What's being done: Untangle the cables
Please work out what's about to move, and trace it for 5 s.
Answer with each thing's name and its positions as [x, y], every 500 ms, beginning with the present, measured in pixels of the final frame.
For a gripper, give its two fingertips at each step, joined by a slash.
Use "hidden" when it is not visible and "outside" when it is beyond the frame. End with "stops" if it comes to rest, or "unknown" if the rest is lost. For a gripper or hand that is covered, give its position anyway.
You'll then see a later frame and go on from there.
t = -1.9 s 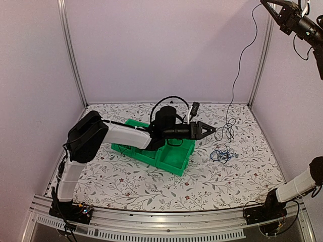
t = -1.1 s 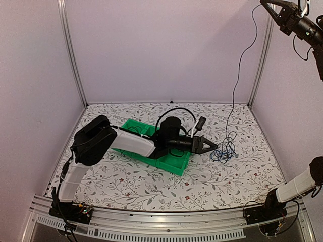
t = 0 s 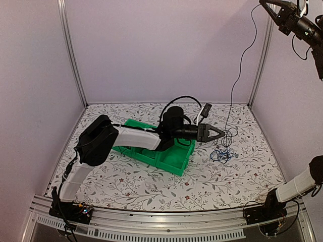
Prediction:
long black cable: [232, 98] [233, 98] [237, 96] [241, 93] [241, 89] [217, 85] [175, 105] [152, 121] [153, 127] [155, 134] [155, 138]
robot's left gripper: [222, 134]/[224, 135] [222, 138]/[222, 138] [211, 150]/[211, 150] [211, 149]/[211, 149] [211, 139]/[211, 139] [179, 68]/[179, 68] [156, 91]/[156, 91] [143, 102]/[143, 102] [153, 93]/[153, 93] [153, 109]/[153, 109] [153, 120]/[153, 120]
robot's right gripper: [260, 1]/[260, 1] [260, 1]/[260, 1] outside outside outside [253, 20]/[253, 20] [192, 68]/[192, 68] [164, 107]/[164, 107] [160, 129]/[160, 129] [160, 135]/[160, 135] [163, 138]/[165, 133]

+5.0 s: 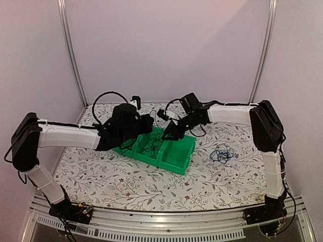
short black cable: [223, 153] [223, 153] [223, 153] [222, 153] [219, 153] [221, 120] [226, 99] [232, 85] [244, 49] [247, 46] [234, 84]
light blue cable: [225, 156] [225, 156] [225, 156] [224, 156] [221, 156] [219, 128] [225, 112] [229, 111] [226, 137] [227, 155] [228, 158]
blue cable: [218, 156] [218, 156] [218, 156] [218, 156] [214, 155] [210, 151] stops
robot's left gripper: [153, 120]/[153, 120] [165, 133]/[165, 133] [161, 141]/[167, 141] [159, 122]/[169, 121] [160, 119]/[170, 119] [173, 112]/[185, 114] [218, 94]/[229, 99] [222, 113]/[226, 115] [224, 130]/[224, 130] [221, 136]/[229, 140] [209, 97]/[220, 102]
robot's right gripper: [163, 138]/[165, 133] [204, 124]/[208, 118] [226, 141]/[230, 136] [223, 145]/[226, 141] [222, 146]/[222, 146] [228, 108]/[228, 108] [234, 81]/[234, 81] [240, 62]/[240, 62] [252, 30]/[252, 30] [256, 17]/[256, 17] [238, 67]/[238, 67]

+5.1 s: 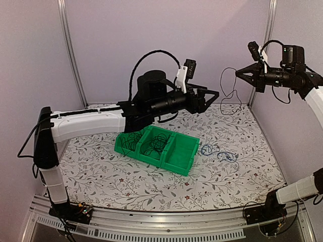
short black cable: [230, 94] [220, 109] [206, 107] [160, 108] [133, 129] [134, 136] stops
light blue cable: [228, 158] [228, 158] [228, 158] [228, 158] [228, 158] [228, 158] [228, 158] [228, 158] [229, 138] [217, 104] [192, 115]
robot's left gripper: [207, 91]/[218, 95] [204, 93]/[212, 95] [204, 100]/[204, 100] [143, 91]/[143, 91] [127, 119]/[127, 119] [134, 132]/[134, 132] [125, 126]/[133, 126] [124, 112]/[134, 111] [161, 96]/[172, 100] [190, 108]/[200, 113] [141, 119]/[153, 119]
robot's right gripper: [236, 74]/[236, 74] [226, 88]/[226, 88] [225, 92]/[226, 86] [223, 114]/[225, 107] [225, 116]/[227, 109] [226, 122]/[228, 116] [228, 148]/[231, 143] [228, 155]/[229, 153] [233, 130]/[233, 130] [223, 91]/[223, 91] [195, 108]/[195, 108]

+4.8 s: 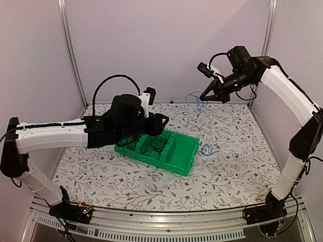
light blue cable: [196, 106] [186, 134] [183, 156] stops
blue cable: [209, 150] [209, 150] [209, 150] [209, 150] [209, 150] [210, 149] [211, 127] [206, 129] [203, 125] [202, 125] [203, 119]
robot's left gripper: [157, 118]/[169, 120] [132, 122]/[144, 121] [131, 129]/[143, 129] [135, 130]/[147, 130] [137, 129]/[149, 129] [148, 121]/[160, 123] [196, 114]/[208, 122] [195, 125]/[207, 134] [184, 132]/[196, 136] [186, 139]/[193, 140] [193, 141]/[198, 141]
robot's right gripper: [201, 99]/[201, 99] [189, 132]/[189, 132] [195, 141]/[197, 138] [215, 151]/[217, 147] [216, 154]/[218, 149] [218, 152]/[218, 152] [222, 121]/[222, 121] [218, 121]/[218, 121] [218, 119]/[218, 118] stops

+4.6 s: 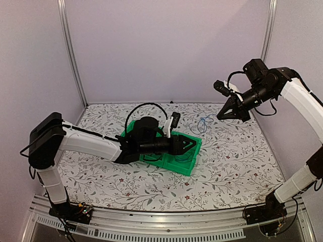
blue cable: [202, 125] [203, 117] [204, 110] [204, 102] [199, 97] [187, 113] [187, 133] [184, 150] [185, 153] stops
robot's left gripper: [189, 142]/[195, 143] [194, 139]/[198, 139] [196, 135]/[196, 135] [180, 148]/[180, 148] [154, 154]/[154, 154] [151, 143]/[151, 143] [176, 124]/[176, 124] [184, 135]/[184, 135] [181, 148]/[181, 148] [191, 149]/[191, 149] [191, 148]/[191, 148]
robot's right gripper: [218, 118]/[218, 118] [219, 117]/[219, 117] [219, 117]/[219, 117] [234, 55]/[234, 55] [246, 31]/[246, 31] [226, 81]/[226, 81] [202, 125]/[202, 125] [191, 144]/[191, 144] [190, 147]/[190, 146] [212, 146]/[213, 140] [221, 142]/[223, 137]

